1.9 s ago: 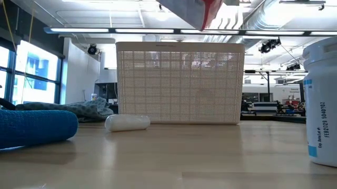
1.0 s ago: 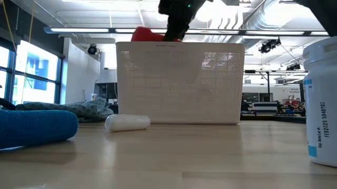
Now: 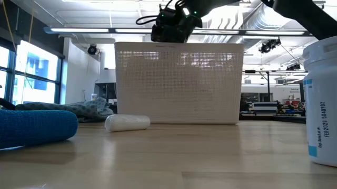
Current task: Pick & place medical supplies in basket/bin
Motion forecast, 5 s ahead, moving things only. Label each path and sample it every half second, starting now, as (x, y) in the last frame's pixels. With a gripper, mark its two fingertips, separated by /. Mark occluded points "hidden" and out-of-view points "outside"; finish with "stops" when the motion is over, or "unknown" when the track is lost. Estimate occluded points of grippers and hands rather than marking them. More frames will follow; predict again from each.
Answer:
robot's left gripper: outside outside outside outside outside outside outside outside outside (64, 22)/(69, 15) (47, 61)/(51, 57)
robot's right gripper: (157, 73)/(157, 74) (157, 74)/(157, 75) (158, 76)/(158, 77) (155, 78)/(155, 79) (154, 94)/(154, 95) (150, 94)/(150, 95) (148, 87)/(150, 89) (156, 51)/(159, 55) (192, 2)/(195, 11) outside outside

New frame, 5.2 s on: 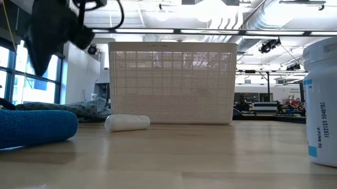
green bandage roll: hidden hidden hidden hidden hidden (34, 114) (45, 103) hidden hidden hidden hidden
robot's left gripper: (39, 77)/(43, 73) (23, 103)/(28, 101) (28, 114)/(34, 114) (37, 118)/(40, 118) (28, 118)/(35, 117) (40, 116)/(50, 111) (63, 92)/(66, 87) outside (156, 3)/outside (160, 50)/(164, 46) (161, 73)/(165, 70)

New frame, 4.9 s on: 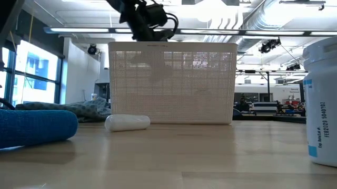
robot's left gripper: (161, 72)/(166, 69) (162, 74)/(164, 72) (154, 79)/(156, 76) (152, 74)/(154, 68) (144, 76)/(146, 72) (163, 41)/(166, 35) (161, 24)/(165, 15) (159, 19)/(166, 9) (138, 45)/(148, 40) (114, 89)/(124, 88) (136, 98)/(153, 92)

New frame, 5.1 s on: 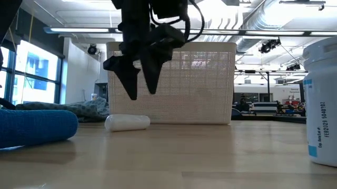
white gauze roll: (127, 123) (127, 123) (126, 122) (136, 102) (182, 35) (179, 21) hidden hidden hidden hidden hidden
robot's left gripper: (133, 100)/(153, 94) (128, 121)/(150, 120) (124, 127)/(137, 127) (132, 117)/(140, 115) (189, 29)/(194, 23) (176, 31)/(178, 29) (164, 69)/(165, 67) (160, 75)/(160, 72) (152, 86)/(152, 83) stops

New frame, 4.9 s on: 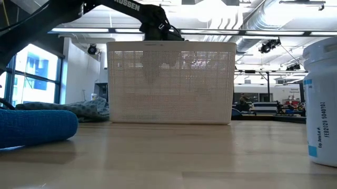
robot's left gripper: (150, 85)/(150, 83) (149, 87)/(150, 82) (154, 78)/(157, 74) (152, 52)/(156, 48) (149, 12)/(154, 7) outside outside outside outside outside outside

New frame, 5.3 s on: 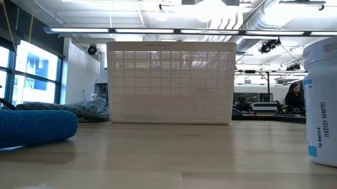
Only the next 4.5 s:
white pill bottle: (328, 102) (328, 102) (328, 102) (328, 102) (328, 102) (328, 102) (326, 102) (323, 102) (320, 102) (320, 101)
robot's right gripper: outside outside outside outside outside/(300, 5) outside/(307, 45) outside/(298, 67) outside/(296, 73) outside/(295, 72) outside/(297, 65)

